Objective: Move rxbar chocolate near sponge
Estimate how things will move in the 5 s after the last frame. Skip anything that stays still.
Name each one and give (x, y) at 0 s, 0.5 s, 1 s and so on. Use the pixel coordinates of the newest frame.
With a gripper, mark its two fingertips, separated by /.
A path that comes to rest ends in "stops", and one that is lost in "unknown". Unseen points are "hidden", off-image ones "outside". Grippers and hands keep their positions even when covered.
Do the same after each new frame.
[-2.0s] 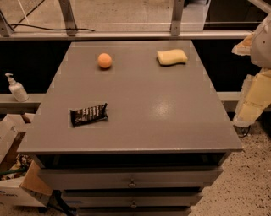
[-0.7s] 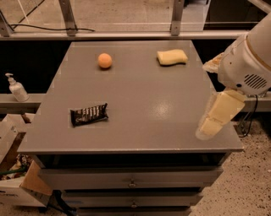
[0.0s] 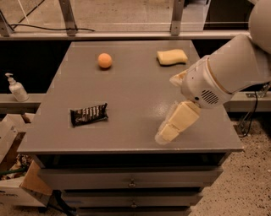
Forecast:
black rxbar chocolate bar: (89, 115) (89, 115) (89, 115) (89, 115) (89, 115) (89, 115) (89, 115) (91, 112) (94, 109) (107, 105) (124, 100)
robot gripper: (160, 140)/(171, 80) (154, 141)/(168, 82) (133, 139)/(154, 85) (113, 135)/(139, 87) (97, 130)/(126, 84) (87, 131)/(115, 86) (82, 131)/(106, 92) (87, 123)/(104, 97) (93, 114)/(102, 101) (106, 109)/(115, 98) (124, 103)/(133, 93)

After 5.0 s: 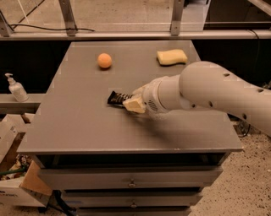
black rxbar chocolate bar: (124, 100) (139, 93) (141, 90) (148, 84) (163, 74) (174, 66) (178, 63) (178, 65) (178, 67) stops
yellow sponge: (172, 57) (172, 57) (172, 57) (172, 57) (173, 56) (175, 54) (178, 51) stops
robot gripper: (124, 103)/(133, 93) (138, 96)/(147, 86) (140, 93)/(149, 83) (147, 86)/(156, 77) (161, 76)/(170, 68) (172, 68)/(181, 61) (176, 65)/(185, 58) (176, 66)/(185, 59) (174, 68)/(186, 58) (168, 75)/(190, 53) (169, 75)/(192, 51)

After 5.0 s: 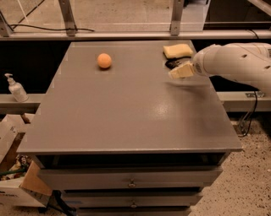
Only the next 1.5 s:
robot gripper: (169, 75)/(192, 51) (174, 73)/(199, 51) (187, 71)/(214, 51) (184, 74)/(211, 54)

